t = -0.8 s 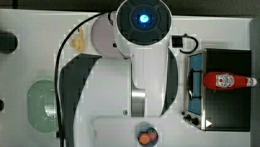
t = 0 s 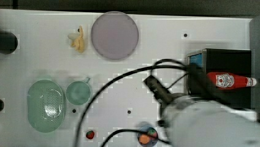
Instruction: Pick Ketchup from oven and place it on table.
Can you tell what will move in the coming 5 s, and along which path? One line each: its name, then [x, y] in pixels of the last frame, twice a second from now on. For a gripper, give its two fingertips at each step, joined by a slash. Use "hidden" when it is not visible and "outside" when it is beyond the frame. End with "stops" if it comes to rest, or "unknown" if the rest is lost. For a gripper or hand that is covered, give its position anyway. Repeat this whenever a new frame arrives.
red ketchup bottle: [228, 81] [228, 81] [228, 81] [228, 81] [228, 79] [231, 76] [236, 74] [240, 75] hidden hidden hidden
gripper: [175, 112]/[153, 86] [221, 98]/[211, 72] [242, 100]/[238, 75] [236, 96]/[234, 74] [222, 93]/[221, 73] [223, 91]/[222, 76] [228, 88]/[227, 73] [229, 83]/[224, 64] [181, 63]/[168, 45] [140, 73]/[127, 61] [140, 86]/[130, 77]

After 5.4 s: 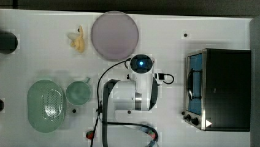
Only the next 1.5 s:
gripper: [145, 92]/[136, 84] [144, 92]/[132, 81] [145, 89]/[131, 77] [163, 52]/[142, 29]

